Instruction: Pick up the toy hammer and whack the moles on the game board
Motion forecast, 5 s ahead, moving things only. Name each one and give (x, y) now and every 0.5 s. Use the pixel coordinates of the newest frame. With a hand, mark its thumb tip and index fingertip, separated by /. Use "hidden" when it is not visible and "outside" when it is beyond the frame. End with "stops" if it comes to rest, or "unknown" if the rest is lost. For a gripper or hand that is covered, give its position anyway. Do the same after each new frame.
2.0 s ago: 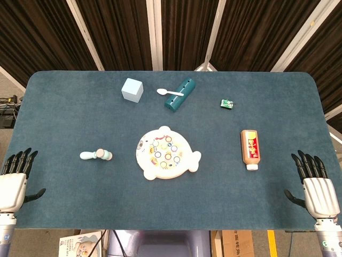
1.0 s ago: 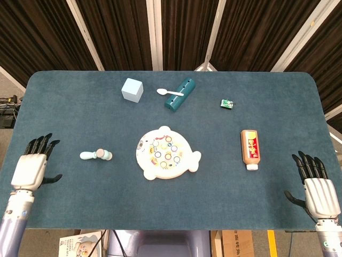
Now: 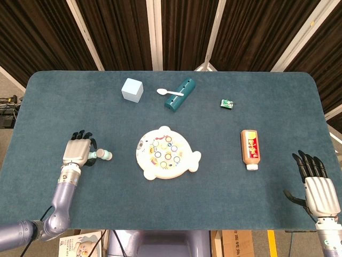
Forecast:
light blue toy hammer: (97, 155) (97, 155) (97, 155) (98, 154) (98, 152) (100, 150) (105, 143) (125, 134) (143, 132) (147, 134) (148, 137)
left robot hand: (95, 159)/(96, 148) (98, 158)/(98, 148) (100, 158)/(101, 147) (101, 157)/(101, 147) (100, 155)/(100, 147) (103, 153)/(102, 145) (108, 147)/(108, 138) (127, 138)/(128, 129) (144, 137)/(146, 127) (148, 139)/(150, 129) (148, 141)/(151, 131)

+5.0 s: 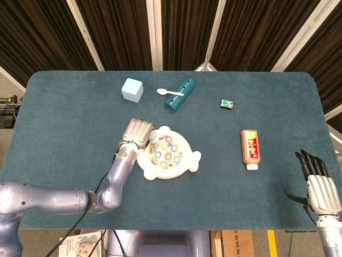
light blue toy hammer: (148, 137) (148, 138) (154, 136) (157, 137) (157, 138) (158, 140) (153, 136) (124, 142) (101, 153) (99, 156) (98, 158)
left robot hand: (148, 141)/(151, 131) (148, 142)/(151, 133) (154, 141)/(157, 131) (157, 142)/(161, 132) (157, 143)/(161, 133) (158, 144)/(162, 135) (154, 141)/(157, 131) (125, 147)/(129, 136) (102, 158)/(105, 147) (101, 161)/(104, 150) (100, 163)/(102, 151)

